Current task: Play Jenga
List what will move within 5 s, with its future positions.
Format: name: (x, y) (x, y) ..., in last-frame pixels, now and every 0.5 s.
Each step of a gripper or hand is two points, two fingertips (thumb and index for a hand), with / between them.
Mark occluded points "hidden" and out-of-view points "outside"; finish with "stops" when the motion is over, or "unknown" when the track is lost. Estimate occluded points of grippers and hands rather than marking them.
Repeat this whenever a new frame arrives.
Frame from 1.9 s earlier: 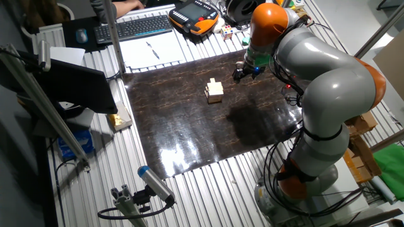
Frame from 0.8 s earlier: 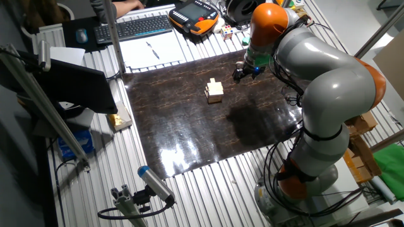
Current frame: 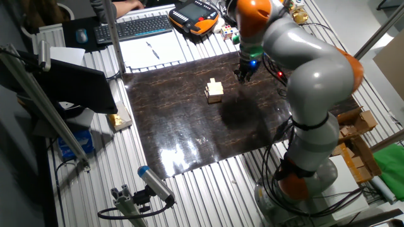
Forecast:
robot gripper: (237, 79)/(244, 84) (239, 79)/(246, 84) (239, 79)/(246, 84) (239, 79)/(246, 84) (239, 79)/(245, 84) (239, 79)/(245, 84) (239, 79)/(245, 84) (239, 79)/(245, 84) (227, 77)/(234, 82) (221, 77)/(228, 82) (220, 78)/(228, 82)

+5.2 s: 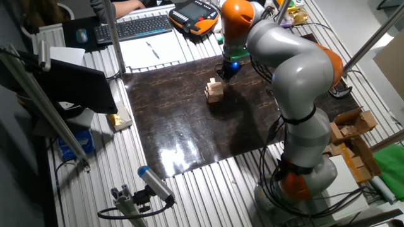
robot gripper: (220, 78)/(228, 83) (217, 77)/(224, 81) (213, 76)/(221, 79) (211, 77)/(219, 78) (209, 77)/(217, 78) (208, 78)/(216, 79) stops

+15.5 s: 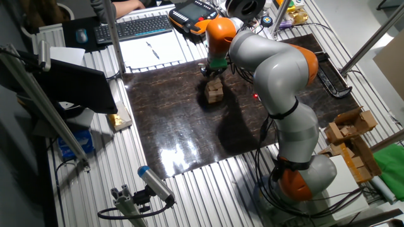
human hand: (138, 3)/(145, 8) (138, 3)/(145, 8) (138, 3)/(145, 8) (138, 3)/(145, 8) (147, 10)/(151, 15) (162, 21)/(161, 27) (177, 41)/(177, 48) (195, 67)/(197, 74) (201, 74)/(204, 81) (205, 76)/(208, 83) (205, 76)/(209, 82)

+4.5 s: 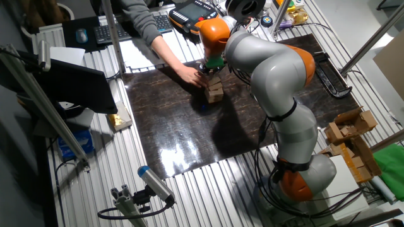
robot gripper: (208, 74)/(213, 73) (208, 74)/(213, 73) (208, 73)/(213, 72) (209, 72)/(214, 71) (210, 70)/(215, 69) (210, 69)/(216, 68) (209, 69)/(215, 68) (209, 69)/(214, 69) (208, 68)/(215, 68) (208, 66)/(217, 68) (210, 65)/(219, 67)
human hand: (205, 76)/(208, 83) (205, 76)/(209, 82) (206, 76)/(210, 82) (206, 76)/(211, 81) (205, 75)/(210, 82) (195, 69)/(199, 75) (160, 39)/(164, 45) (126, 17)/(129, 23) (115, 13)/(118, 18) stops

